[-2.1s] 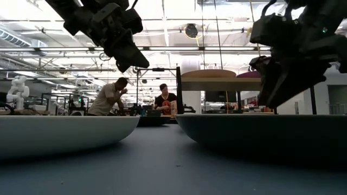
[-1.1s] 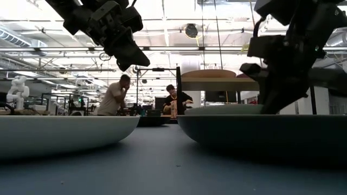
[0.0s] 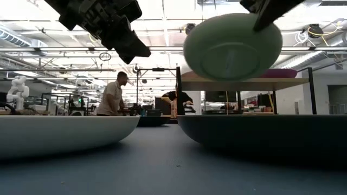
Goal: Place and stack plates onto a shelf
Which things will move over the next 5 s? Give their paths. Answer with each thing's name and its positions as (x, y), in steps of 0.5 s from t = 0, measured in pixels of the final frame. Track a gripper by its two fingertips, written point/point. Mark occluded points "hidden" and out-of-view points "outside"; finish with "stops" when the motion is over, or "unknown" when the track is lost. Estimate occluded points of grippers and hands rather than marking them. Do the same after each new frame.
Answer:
light green plate: (233, 47) (240, 29) (247, 26) (250, 33) (256, 37) (263, 40) (266, 49) (269, 58) (268, 65) (266, 68) (265, 69)
robot's right gripper: (256, 31)/(256, 31) (261, 7)/(261, 7) (262, 11)/(262, 11) (259, 25)/(259, 25) (261, 31)/(261, 31) (264, 32)/(264, 32) (269, 42)/(269, 42) (262, 55)/(262, 55) (266, 66)/(265, 66) (262, 68)/(262, 68) (259, 68)/(259, 68)

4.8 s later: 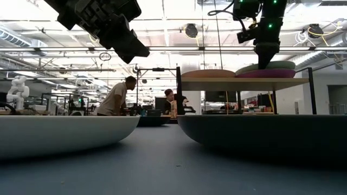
dark green plate: (277, 135) (277, 135) (277, 135) (277, 135) (277, 135) (277, 135) (277, 135) (277, 135) (277, 135) (279, 135) (276, 110)
robot's left gripper: (146, 54)/(145, 52) (146, 53)/(145, 52) (146, 53)/(145, 51) (145, 52)/(144, 51) (145, 48)/(143, 46) (140, 28)/(137, 26) (156, 21)/(154, 19) (176, 72)/(157, 73) (197, 107)/(164, 124) (191, 114)/(178, 121) (185, 131)/(176, 136)
robot's right gripper: (260, 69)/(260, 69) (260, 68)/(260, 66) (263, 58)/(264, 57) (267, 55)/(269, 55) (267, 47)/(268, 49) (275, 70)/(275, 71) (282, 71)/(280, 73) (300, 85)/(297, 88) (299, 82)/(296, 86) (297, 81)/(293, 85) (295, 79)/(291, 83)

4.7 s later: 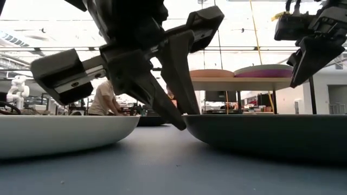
dark green plate: (279, 135) (274, 92) (269, 49) (236, 22) (223, 21) (210, 21) (204, 30) (205, 43) (206, 56) (206, 60) (206, 64)
robot's left gripper: (188, 118)/(175, 125) (183, 133)/(182, 134) (188, 69)/(187, 70) (188, 28)/(187, 29) (197, 32)/(196, 32) (194, 26)/(194, 26) (195, 35)/(195, 35) (205, 39)/(205, 39) (202, 56)/(202, 56) (201, 59)/(200, 60) (197, 62)/(197, 62)
robot's right gripper: (296, 80)/(292, 84) (295, 79)/(291, 83) (291, 70)/(288, 74) (293, 72)/(290, 76) (287, 69)/(284, 73) (287, 69)/(284, 73) (284, 68)/(282, 72) stops

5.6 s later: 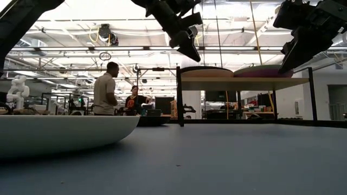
robot's left gripper: (200, 60)/(199, 61) (196, 59)/(196, 59) (183, 65)/(184, 65) (180, 69)/(181, 69) (179, 68)/(180, 68) (161, 51)/(160, 49) (141, 73)/(139, 72) (106, 87)/(103, 86) (106, 80)/(101, 80) stops
robot's right gripper: (283, 67)/(280, 70) (283, 67)/(280, 70) (284, 70)/(281, 73) (288, 78)/(285, 81) (288, 74)/(284, 78) (292, 71)/(287, 76) (311, 66)/(304, 73) outside outside outside outside

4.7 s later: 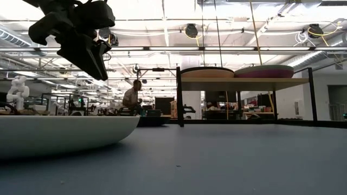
purple plate: hidden hidden hidden hidden (327, 102) (305, 98) (293, 122) (295, 127) stops
robot's left gripper: (105, 80)/(100, 79) (105, 80)/(100, 79) (105, 80)/(100, 79) (109, 77)/(104, 76) (110, 76)/(105, 75) (107, 75)/(102, 73) (102, 73)/(96, 71) (102, 72)/(96, 70) (108, 68)/(102, 66) stops
robot's right gripper: outside outside outside outside outside (302, 22)/(302, 22) (305, 40)/(305, 40) outside outside outside outside

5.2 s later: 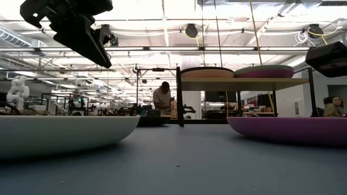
purple plate: (296, 129) (295, 125) (282, 52) (248, 39) (215, 26) (207, 33) (205, 45) (203, 57) (204, 62) (206, 65) (207, 67)
robot's left gripper: (109, 67)/(103, 65) (110, 65)/(104, 63) (110, 66)/(104, 63) (95, 60)/(88, 55) (47, 48)/(30, 38) (9, 71)/outside (11, 68)/outside (12, 65)/outside (17, 65)/outside stops
robot's right gripper: outside outside (346, 37)/(346, 37) (273, 31)/(273, 31) (238, 30)/(238, 30) (221, 12)/(221, 12) (213, 31)/(213, 31) (212, 53)/(212, 53) (214, 61)/(214, 61) (215, 61)/(215, 61) (217, 62)/(215, 61)

